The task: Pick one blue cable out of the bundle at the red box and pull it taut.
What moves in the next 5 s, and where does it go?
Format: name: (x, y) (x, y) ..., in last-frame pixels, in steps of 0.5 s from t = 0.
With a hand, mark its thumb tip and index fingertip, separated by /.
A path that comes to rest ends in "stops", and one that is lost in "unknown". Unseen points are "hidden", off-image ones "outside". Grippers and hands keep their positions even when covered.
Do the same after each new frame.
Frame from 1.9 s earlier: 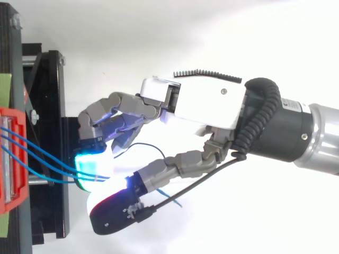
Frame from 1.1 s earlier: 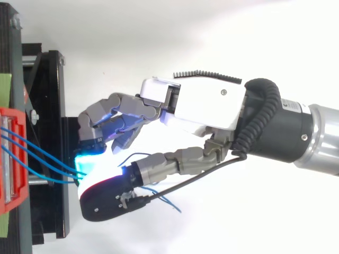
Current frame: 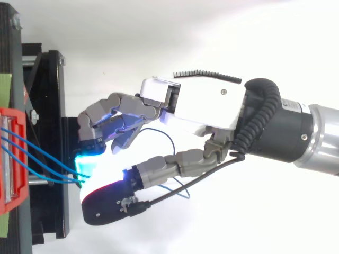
blue cable: (108, 170) (104, 171) (106, 169) (101, 172) (95, 175) (92, 180) (93, 180) (93, 179) stops
robot hand: (82, 208)/(93, 192) (82, 206)/(92, 192) (93, 221)/(92, 191) (91, 222)/(92, 192) (89, 224)/(91, 192) (85, 216)/(91, 193) (84, 215)/(91, 193) (85, 214)/(91, 193) (89, 221)/(92, 193) (83, 214)/(92, 193) (83, 212)/(91, 193)

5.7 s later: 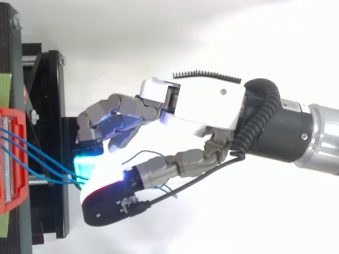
blue cable: (88, 179) (87, 179) (87, 179) (86, 179) (84, 179) (82, 179) (82, 180) (82, 181) stops
blue cable: (87, 184) (86, 184) (86, 184) (85, 184) (83, 182) (81, 183) (81, 184) (81, 185) (80, 186) stops
blue cable: (96, 178) (95, 179) (93, 180) (95, 177) (90, 176) (87, 175) (87, 175) (88, 176) (88, 179) stops
robot hand: (83, 210)/(91, 193) (83, 210)/(90, 192) (83, 210)/(89, 191) (83, 210)/(88, 191) (84, 209)/(85, 190) (85, 210)/(83, 191) (86, 213)/(84, 193) (87, 215)/(85, 194) (90, 220)/(89, 195) stops

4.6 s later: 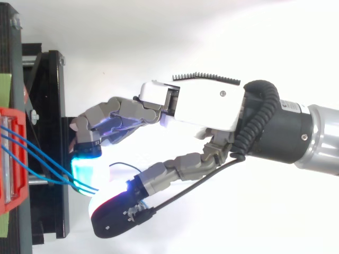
blue cable: (88, 178) (89, 179) (90, 179) (90, 179) (90, 180) stops
robot's hand: (97, 179) (97, 180) (99, 181) (100, 182) (102, 184) (102, 184) (100, 183) (101, 183) (100, 182) (101, 183) (102, 185)

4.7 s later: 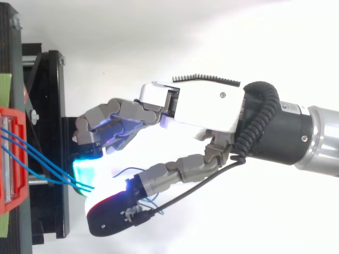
blue cable: (84, 185) (83, 186) (83, 185) (85, 179) (86, 179) (84, 177) (86, 179) (85, 181) (85, 183) stops
blue cable: (82, 189) (82, 190) (82, 189) (84, 184) (84, 183) (83, 180) (85, 182) (84, 185) (84, 187) stops
blue cable: (91, 184) (90, 181) stops
robot hand: (87, 220)/(92, 197) (94, 227)/(92, 198) (93, 226)/(92, 196) (89, 221)/(94, 191) (89, 219)/(96, 191) (87, 214)/(94, 190) (90, 222)/(94, 190) (92, 225)/(94, 192) (94, 225)/(94, 194) (88, 222)/(92, 196) (88, 218)/(94, 196)

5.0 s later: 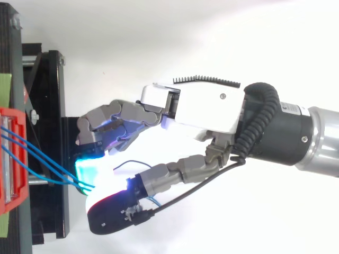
robot hand: (88, 218)/(94, 196) (90, 220)/(94, 197) (91, 223)/(93, 198) (92, 224)/(92, 197) (90, 220)/(91, 194) (95, 226)/(94, 197) (95, 225)/(95, 196) (93, 221)/(92, 196) (92, 219)/(88, 197) (93, 224)/(96, 194) (92, 222)/(98, 195)

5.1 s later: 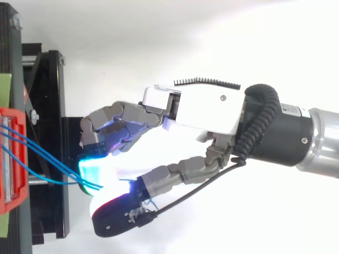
blue cable: (82, 183) (82, 182) (83, 188) (83, 191) (83, 188) (83, 187) (82, 188) (82, 190) (82, 188) (82, 187) (82, 186)
blue cable: (88, 183) (88, 182) (92, 176) (92, 174) (92, 177) stops
robot hand: (92, 221)/(98, 195) (90, 218)/(97, 193) (97, 227)/(98, 197) (94, 226)/(95, 198) (88, 214)/(96, 197) (88, 213)/(96, 196) (90, 215)/(95, 197) (92, 218)/(95, 198) (91, 216)/(95, 197) (91, 214)/(95, 195) (91, 213)/(94, 193)

